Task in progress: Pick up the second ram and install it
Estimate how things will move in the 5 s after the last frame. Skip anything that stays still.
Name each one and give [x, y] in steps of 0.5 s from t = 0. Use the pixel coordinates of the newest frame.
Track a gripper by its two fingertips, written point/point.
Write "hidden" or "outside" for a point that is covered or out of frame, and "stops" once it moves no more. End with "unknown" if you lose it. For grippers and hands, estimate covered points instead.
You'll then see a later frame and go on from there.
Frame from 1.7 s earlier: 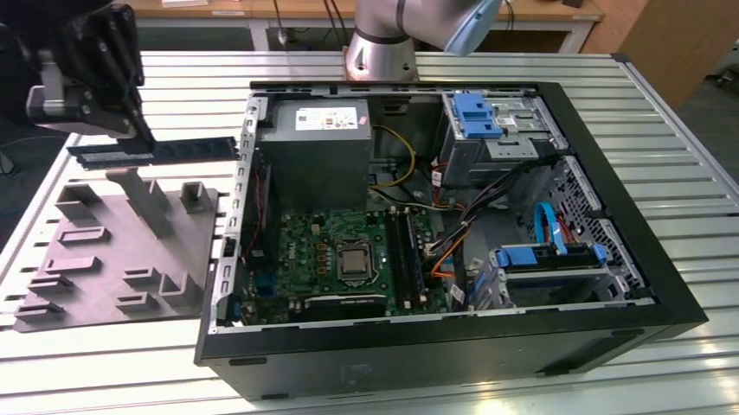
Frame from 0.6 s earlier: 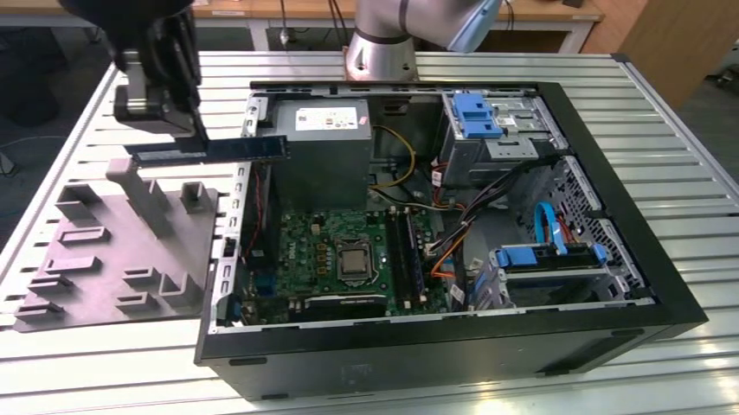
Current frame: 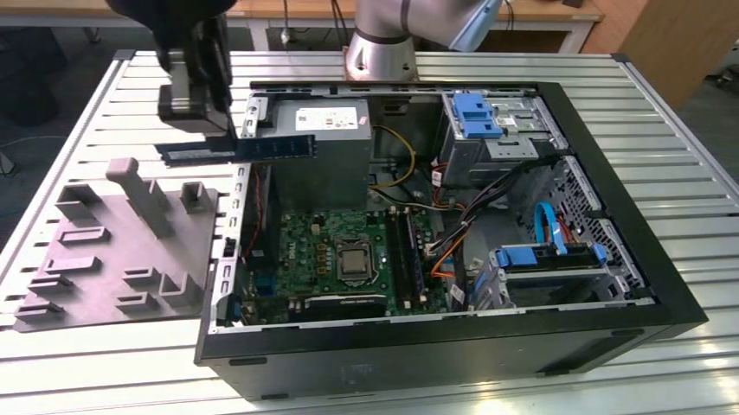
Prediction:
blue RAM stick: [236, 150] [257, 150] [279, 149] [301, 149] [329, 148] [350, 148] [364, 148] [364, 148] [364, 152] [364, 157] [364, 162]
gripper: [226, 160]/[226, 162] [246, 160]/[246, 161] [268, 159]/[267, 160] [292, 158]/[292, 159] [318, 157]/[318, 159] [342, 156]/[342, 158] [354, 156]/[354, 157] [355, 156]/[355, 157] [355, 160]/[355, 161] [356, 164]/[356, 166] [357, 169]/[357, 170]

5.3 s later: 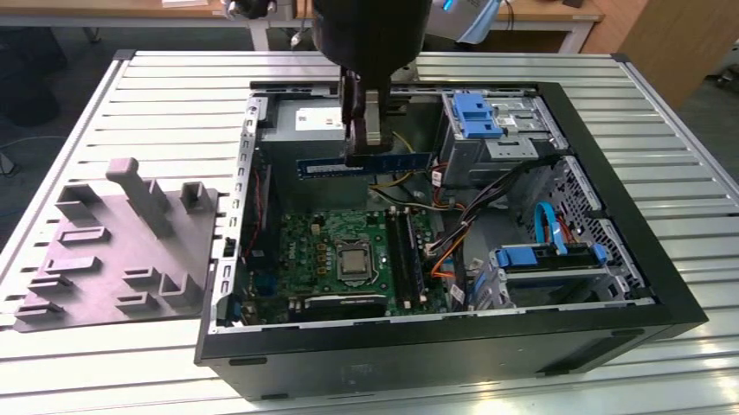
blue RAM stick: [364, 165] [364, 171] [363, 176] [362, 182] [361, 188] [360, 194] [360, 198] stops
gripper: [357, 172]/[357, 173] [357, 177]/[357, 178] [356, 182]/[356, 184] [355, 188]/[355, 189] [355, 194]/[355, 195] [354, 199]/[354, 200] [353, 204]/[353, 205] stops

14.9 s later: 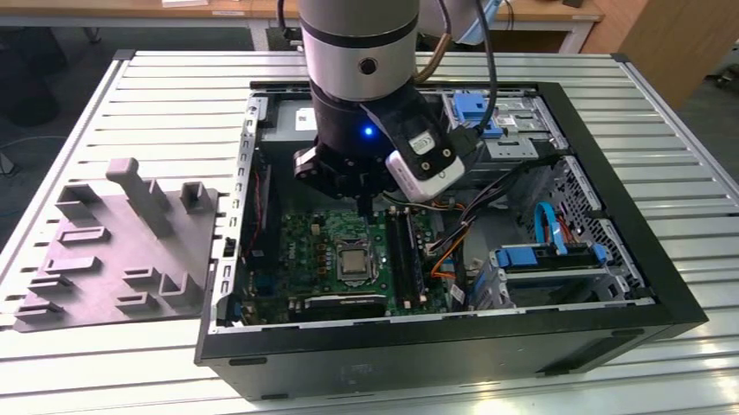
blue RAM stick: [366, 216] [371, 216] [376, 216] [380, 216] [383, 216] [386, 216] [389, 217] [395, 217] [398, 218] stops
gripper: [368, 218]/[366, 218] [369, 216]/[368, 216] [377, 216]/[375, 216] [382, 217]/[381, 217] [385, 217]/[383, 217] [388, 216]/[386, 217] [390, 216]/[388, 217] [394, 216]/[393, 216] [398, 217]/[396, 217] stops

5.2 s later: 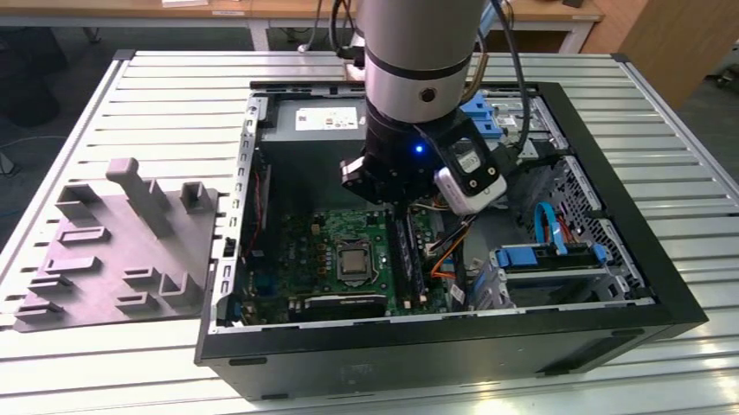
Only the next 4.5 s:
blue RAM stick: [401, 221] [401, 223] [401, 226] [401, 230] [401, 233] [401, 237] [401, 239] stops
gripper: [402, 220]/[401, 220] [402, 221]/[400, 221] [402, 223]/[400, 223] [402, 225]/[401, 226] [403, 231]/[401, 231] [402, 233]/[401, 233] [402, 235]/[401, 236] stops

